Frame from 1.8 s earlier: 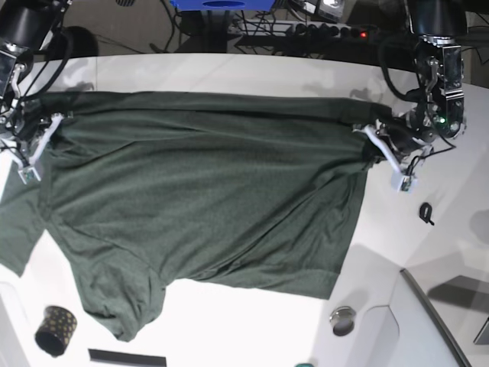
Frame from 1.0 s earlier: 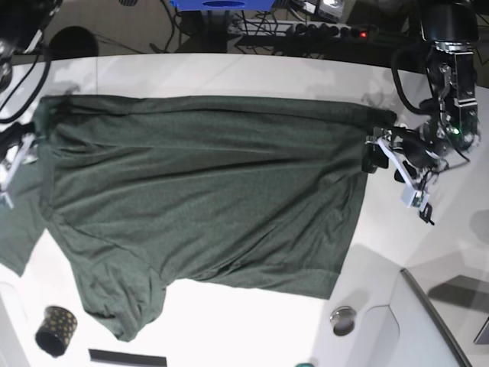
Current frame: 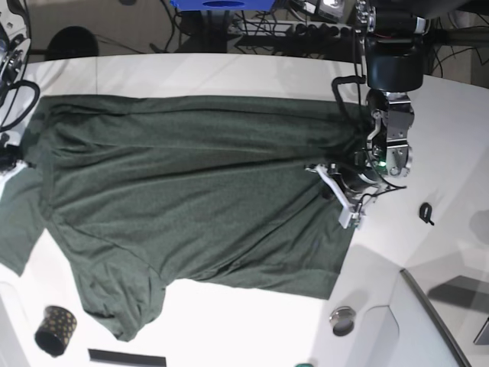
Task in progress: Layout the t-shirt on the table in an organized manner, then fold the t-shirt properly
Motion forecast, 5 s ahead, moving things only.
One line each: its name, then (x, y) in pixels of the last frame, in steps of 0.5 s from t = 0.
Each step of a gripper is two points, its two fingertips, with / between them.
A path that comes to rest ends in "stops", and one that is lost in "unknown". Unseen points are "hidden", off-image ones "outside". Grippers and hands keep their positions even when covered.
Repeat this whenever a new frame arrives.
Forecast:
robot's left gripper: (324, 195)/(324, 195) (337, 193)/(337, 193) (329, 218)/(328, 218) (330, 204)/(330, 204) (338, 235)/(338, 235) (351, 296)/(351, 296) (356, 165)/(339, 166) (364, 141)/(346, 141) (364, 161)/(345, 160) (365, 155)/(346, 155) (365, 155)/(346, 154)
robot's right gripper: (21, 169)/(20, 168) outside (3, 198)/(2, 198) (55, 192)/(54, 192) (79, 227)/(79, 227) (42, 278)/(41, 278) (27, 181)/(1, 173) (17, 134)/outside (4, 128)/outside (61, 82)/(31, 90) (83, 79)/(53, 89)

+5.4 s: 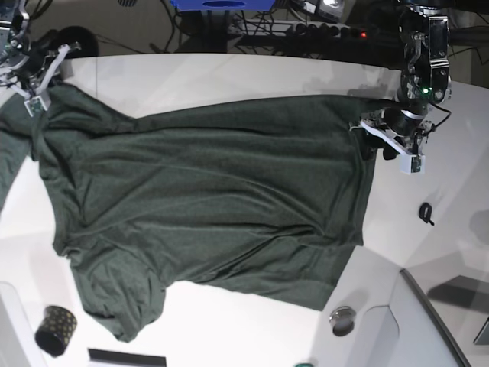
dark green t-shirt: (193, 193) (194, 195) (197, 198) (198, 200) (198, 200) (198, 200) (198, 200) (198, 200) (198, 199) (199, 199) (203, 201)
robot's left gripper: (384, 157)/(366, 158) (384, 157)/(365, 157) (384, 157)/(365, 157) (383, 156)/(365, 157) (383, 150)/(365, 151) stops
robot's right gripper: (69, 80)/(62, 83) (77, 87)/(76, 88) (61, 188)/(59, 189) (30, 132)/(2, 146) (3, 172)/outside outside (8, 132)/(7, 132) (37, 110)/(14, 119) (27, 113)/(8, 120) (53, 102)/(51, 103) (92, 151)/(90, 152)

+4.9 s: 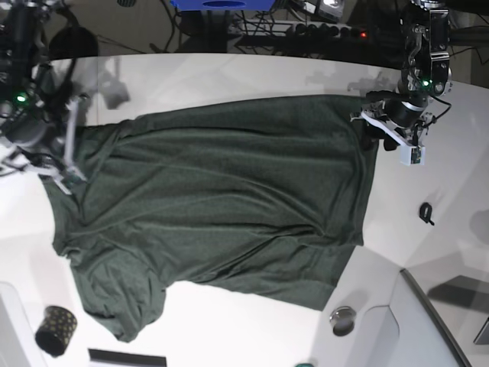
dark green t-shirt: (202, 201) (205, 203) (207, 204) (208, 205) (208, 205) (207, 205) (200, 198) (194, 189) (189, 180) stops
robot's left gripper: (385, 148)/(366, 149) (384, 148)/(366, 148) (384, 148)/(366, 148) (413, 141)/(394, 142) (390, 142)/(372, 142) (354, 145)/(336, 144) (370, 134)/(352, 132) (369, 112)/(350, 107) (371, 104)/(352, 98) (359, 137)/(340, 132) (363, 126)/(344, 121)
robot's right gripper: (66, 149)/(65, 150) (151, 239)/(150, 241) (224, 304)/(203, 313) (67, 170)/(31, 171) (62, 173)/(33, 164) (55, 170)/(53, 170) (29, 148)/(29, 148) (31, 133)/(31, 133) (25, 118)/(15, 118) (30, 140)/(17, 141) (106, 123)/(105, 123)

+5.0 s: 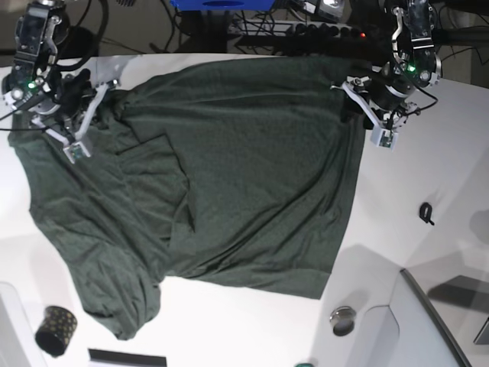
robot's left gripper: (363, 126)/(344, 121) (361, 118)/(342, 114) (380, 129)/(361, 125) (366, 139)/(347, 137) (395, 133)/(377, 132) (415, 80)/(390, 82) (383, 87)/(357, 88) (356, 83)/(343, 84) (351, 80)/(351, 80) (354, 79)/(353, 79) (361, 84)/(360, 84)
robot's right gripper: (106, 123)/(105, 123) (119, 85)/(118, 85) (128, 111)/(127, 112) (134, 76)/(133, 77) (110, 99)/(109, 100) (80, 101)/(79, 102) (78, 104)/(77, 104) (30, 105)/(28, 105) (28, 121)/(6, 111) (30, 116)/(21, 111) (26, 111)/(25, 111)

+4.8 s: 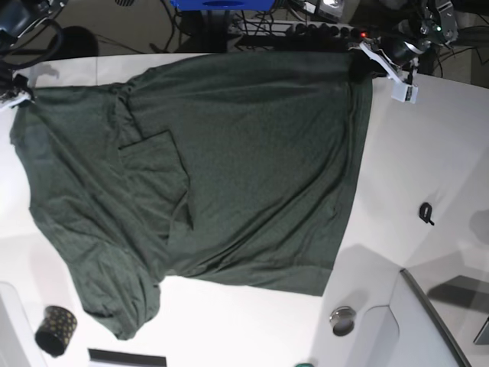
dark green t-shirt: (189, 176) (189, 177) (190, 180) (191, 191) (193, 195) (193, 195) (193, 195) (193, 195) (192, 195) (191, 195) (189, 197)
robot's left gripper: (354, 79)/(353, 79) (367, 90)/(366, 90) (365, 111)/(364, 111) (374, 120)/(373, 120) (372, 133)/(370, 134) (386, 157)/(378, 161) (420, 112)/(409, 115) (399, 95)/(384, 102) (374, 104)/(364, 109) (369, 105)/(369, 105) (355, 170)/(355, 170)
robot's right gripper: (29, 108)/(28, 107) (32, 121)/(31, 121) (36, 141)/(36, 141) (34, 158)/(33, 158) (41, 156)/(28, 150) (49, 160)/(26, 161) (149, 108)/(125, 125) (144, 117)/(120, 134) (134, 116)/(110, 132) (124, 118)/(100, 133) (125, 117)/(101, 132)

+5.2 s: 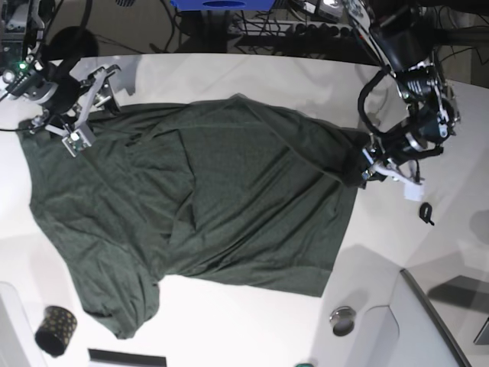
robot's left gripper: (348, 183)/(348, 183) (353, 178)/(353, 178) (407, 167)/(395, 183) (449, 91)/(440, 97) (442, 82)/(442, 82) (423, 90)/(423, 90) (387, 122)/(371, 127) (371, 137)/(356, 145) (362, 133)/(362, 133) (369, 130)/(368, 130) (370, 125)/(369, 126)
robot's right gripper: (125, 117)/(101, 132) (142, 105)/(118, 122) (211, 61)/(199, 82) (233, 84)/(232, 84) (219, 117)/(219, 117) (175, 178)/(175, 179) (105, 138)/(105, 138) (86, 141)/(85, 141) (39, 134)/(26, 127) (46, 135)/(29, 118) (49, 147)/(35, 129)

